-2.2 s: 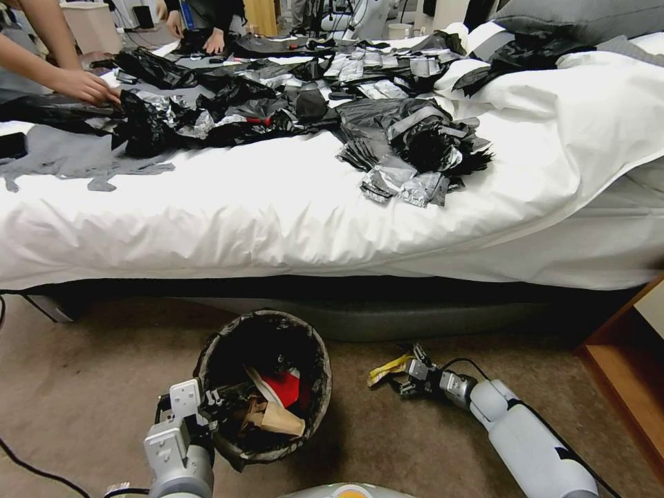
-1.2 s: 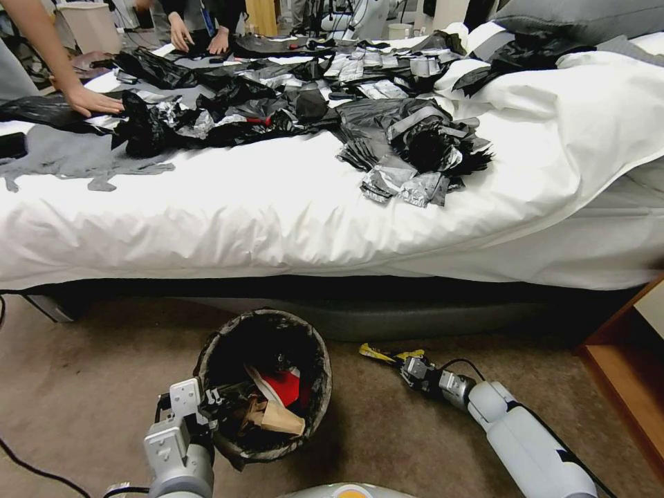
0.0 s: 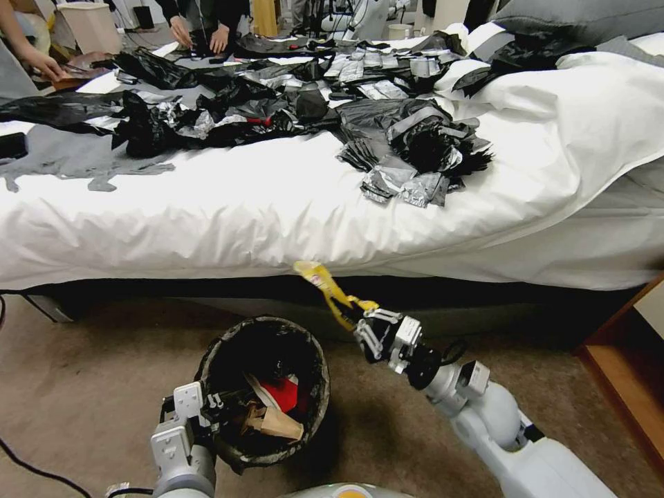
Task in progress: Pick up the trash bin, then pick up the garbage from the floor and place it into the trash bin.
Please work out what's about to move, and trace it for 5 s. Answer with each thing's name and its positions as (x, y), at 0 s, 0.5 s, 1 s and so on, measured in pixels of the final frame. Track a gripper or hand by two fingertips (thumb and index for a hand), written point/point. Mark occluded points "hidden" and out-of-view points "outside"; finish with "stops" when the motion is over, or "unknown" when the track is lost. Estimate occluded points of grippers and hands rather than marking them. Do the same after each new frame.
trash bin with black liner: (264, 392) (265, 392) (267, 389) (269, 388) (268, 388) (261, 389) (261, 385) (262, 385) (260, 385) (259, 382) (258, 377)
yellow wrapper: (332, 293) (274, 341) (264, 350) (275, 374) (277, 390) (270, 392) (271, 387) (272, 386) (269, 386) (270, 383) (268, 378)
first person's left hand: (54, 80)/(64, 75) (88, 55)/(102, 51) (110, 45)/(123, 44) outside outside outside outside outside outside outside outside
second person's left hand: (191, 39)/(189, 48) (192, 36)/(190, 44) (196, 44)/(192, 50) (194, 45)/(190, 52) (194, 44)/(190, 51) (195, 42)/(191, 49) (194, 52)/(191, 59) (223, 45)/(213, 53) (296, 35)/(288, 43) (397, 28)/(388, 35) outside
second person's right hand: (211, 45)/(215, 53) (203, 39)/(207, 46) (199, 46)/(200, 53) (202, 46)/(204, 53) (205, 46)/(207, 53) (204, 46)/(206, 54) (199, 50)/(201, 56) (231, 44)/(235, 49) (317, 39)/(321, 45) (431, 33)/(435, 40) outside
robot's left gripper: (207, 382)/(207, 382) (210, 381)/(210, 381) (211, 379)/(212, 379) (213, 377)/(213, 377) (214, 377)/(215, 377) (206, 379)/(206, 379) (206, 374)/(206, 374) (205, 373)/(206, 373) (203, 374)/(203, 374) (202, 371)/(202, 371) (197, 364)/(197, 364)
robot's right gripper: (338, 298)/(338, 299) (281, 352)/(281, 352) (266, 359)/(266, 359) (275, 364)/(261, 388) (287, 358)/(257, 412) (358, 273)/(306, 308) (413, 316)/(361, 338) (426, 300)/(374, 318) (428, 293)/(376, 310) (427, 289)/(375, 305) (421, 291)/(370, 310)

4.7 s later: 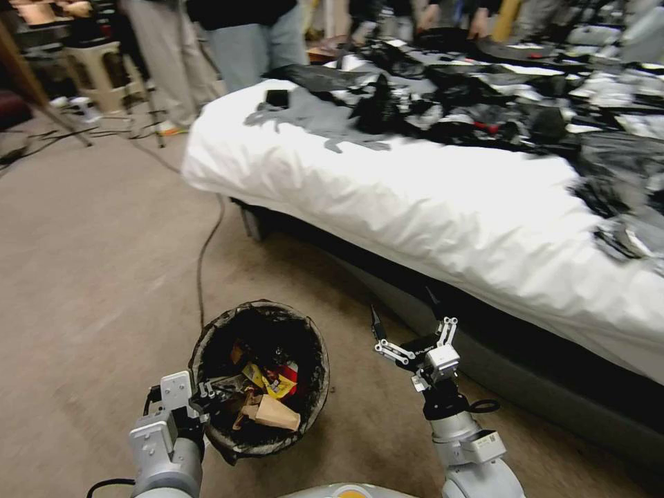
trash bin with black liner: (259, 381) (257, 374) (256, 370) (256, 370) (256, 369) (243, 369) (249, 370) (256, 367) (249, 366) stops
yellow wrapper: (269, 381) (268, 376) (268, 372) (267, 371) (267, 370) (247, 371) (259, 371) (265, 367) (257, 365) stops
first person's left hand: outside outside (511, 60)/(506, 73) (584, 65)/(574, 78) outside outside (657, 72)/(645, 77) (586, 23)/(579, 29) (530, 38)/(523, 47) outside outside
robot's left gripper: (201, 369)/(201, 369) (195, 362)/(195, 362) (196, 360)/(196, 360) (197, 360)/(197, 360) (197, 361)/(197, 361) (187, 367)/(187, 367) (197, 372)/(197, 372) (204, 364)/(210, 361) (192, 358)/(220, 340) (180, 348)/(223, 323) (173, 338)/(228, 324)
robot's right gripper: (425, 290)/(373, 307) (418, 289)/(366, 308) (417, 289)/(365, 310) (416, 290)/(365, 310) (414, 291)/(363, 312) (414, 296)/(363, 317) (416, 298)/(364, 320) (406, 308)/(355, 333) (399, 314)/(349, 340) (397, 317)/(347, 345) (413, 307)/(360, 327)

